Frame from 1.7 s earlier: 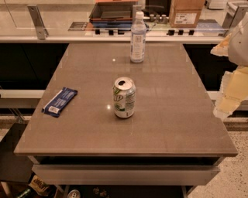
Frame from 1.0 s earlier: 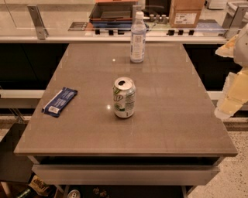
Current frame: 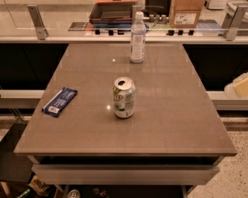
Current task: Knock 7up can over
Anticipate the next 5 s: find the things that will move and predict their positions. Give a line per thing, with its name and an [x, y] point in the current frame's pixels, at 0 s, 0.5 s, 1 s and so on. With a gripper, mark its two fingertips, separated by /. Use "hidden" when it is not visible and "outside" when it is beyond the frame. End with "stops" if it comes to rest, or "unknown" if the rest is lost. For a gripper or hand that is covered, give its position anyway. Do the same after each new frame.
robot gripper with cream fingers: [226, 91]/[246, 43] [205, 96]/[231, 56] [185, 105]/[211, 67] [168, 116]/[197, 80] [164, 120]/[196, 85] [162, 121]/[193, 86] [159, 123]/[185, 88] [151, 126]/[170, 88] [141, 129]/[158, 87] [130, 130]/[148, 86] [121, 128]/[137, 84]

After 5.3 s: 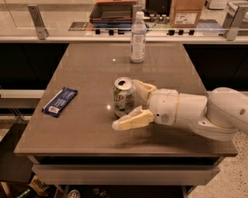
green and silver 7up can: [124, 97] [124, 97] [121, 99] [116, 100] [117, 94] [118, 81] [120, 75] [121, 75] [121, 74] [119, 71] [112, 64]
robot gripper with cream fingers: [114, 126]/[130, 82] [107, 125]/[123, 83] [102, 119]/[115, 87] [100, 108]/[110, 89] [101, 101]/[110, 84] [104, 93]/[110, 71] [107, 92]/[110, 65] [109, 91]/[111, 64] [109, 90]/[110, 63] [108, 88]/[107, 60] [107, 80]/[98, 51]

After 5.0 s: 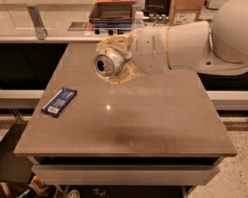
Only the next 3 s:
green and silver 7up can: [112, 64] [109, 66] [114, 72] [121, 78] [127, 82] [130, 83] [129, 84]
robot gripper with cream fingers: [107, 80]/[98, 51] [110, 81]/[94, 55] [119, 85]/[99, 66] [128, 90]/[109, 73] [136, 93]/[117, 78] [139, 94]/[119, 81] [139, 94]/[119, 82]

